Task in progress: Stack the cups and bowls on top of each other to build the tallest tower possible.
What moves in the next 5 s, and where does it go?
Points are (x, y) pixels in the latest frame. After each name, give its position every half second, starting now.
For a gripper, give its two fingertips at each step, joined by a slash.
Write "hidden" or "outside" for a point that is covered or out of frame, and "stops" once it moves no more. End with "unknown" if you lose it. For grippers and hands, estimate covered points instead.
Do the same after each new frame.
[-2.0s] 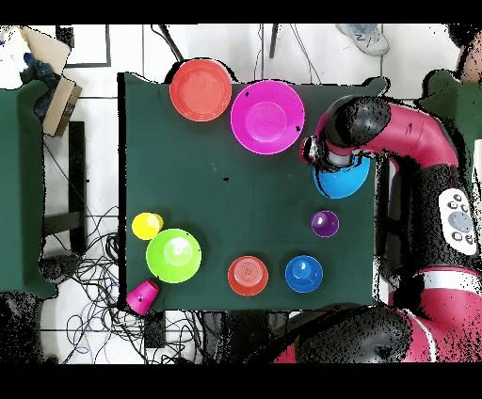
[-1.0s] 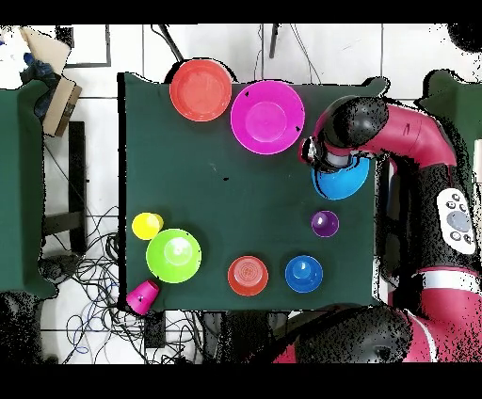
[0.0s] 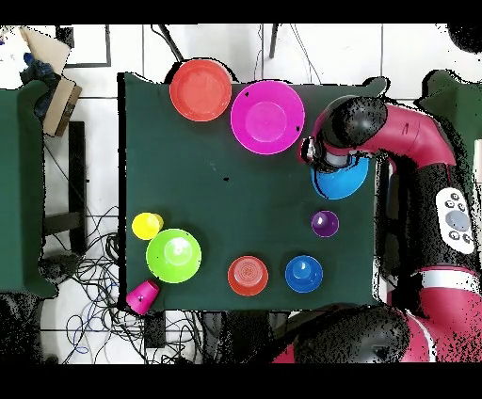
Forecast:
light blue bowl: (340, 169) (336, 168) (335, 167) (335, 167) (335, 167) (335, 167) (334, 166) (332, 163) stops
gripper: (314, 162)/(314, 162) (310, 158)/(310, 158) (310, 158)/(310, 158) (309, 158)/(309, 158) (309, 158)/(309, 158) (309, 158)/(309, 158) (308, 158)/(310, 158) (300, 157)/(315, 160) (298, 157)/(313, 159) (297, 157)/(312, 159) (290, 156)/(305, 158)

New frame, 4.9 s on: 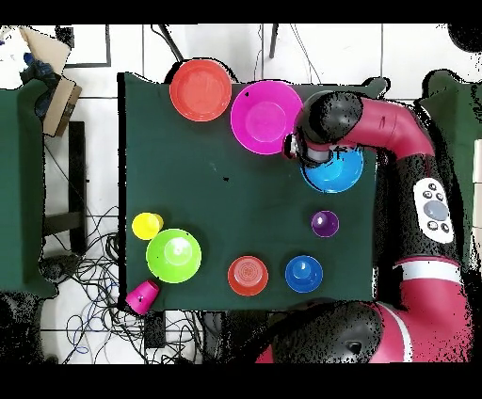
gripper: (292, 156)/(307, 158) (283, 155)/(299, 156) (283, 154)/(299, 155) (286, 150)/(302, 152) (287, 150)/(303, 152) (285, 151)/(301, 153) (283, 154)/(299, 155) (280, 154)/(296, 155) (277, 155)/(293, 156) (271, 161)/(287, 161) (267, 159)/(282, 159)

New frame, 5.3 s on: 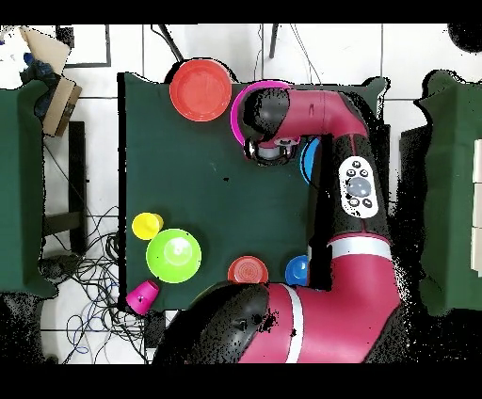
gripper: (262, 159)/(277, 158) (256, 156)/(270, 154) (247, 155)/(260, 149) (249, 154)/(260, 146) (249, 154)/(261, 147) (251, 152)/(263, 145) (266, 145)/(266, 145) (273, 143)/(273, 143) (278, 145)/(278, 145) (278, 148)/(282, 145) (273, 149)/(286, 141)

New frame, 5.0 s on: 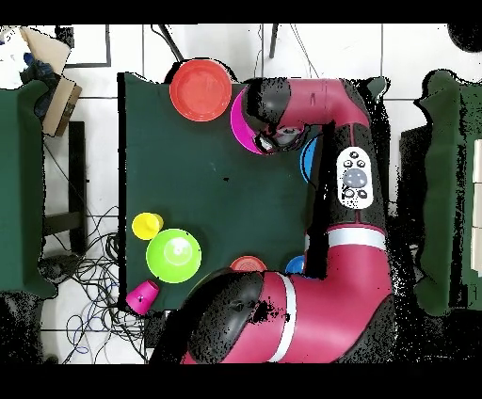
gripper: (273, 149)/(286, 141) (273, 150)/(286, 142) (272, 152)/(285, 144) (271, 152)/(284, 144) (271, 149)/(283, 140) (270, 149)/(283, 141) (267, 151)/(279, 142) (260, 148)/(272, 140) (254, 149)/(266, 139) stops

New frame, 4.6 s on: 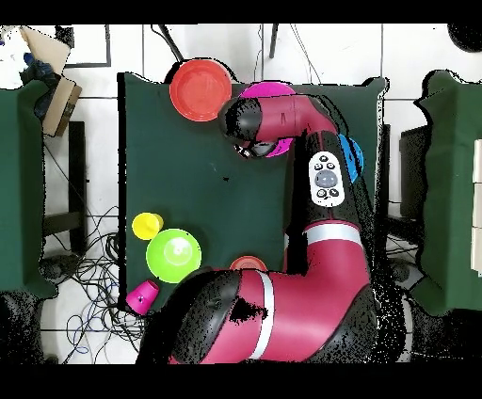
gripper: (254, 149)/(265, 140) (254, 149)/(265, 140) (254, 148)/(266, 139) (254, 148)/(266, 139) (253, 152)/(264, 143) (250, 155)/(261, 146) (250, 157)/(261, 148) (249, 157)/(260, 148) (247, 156)/(258, 146) (248, 159)/(258, 150) (254, 159)/(261, 152)

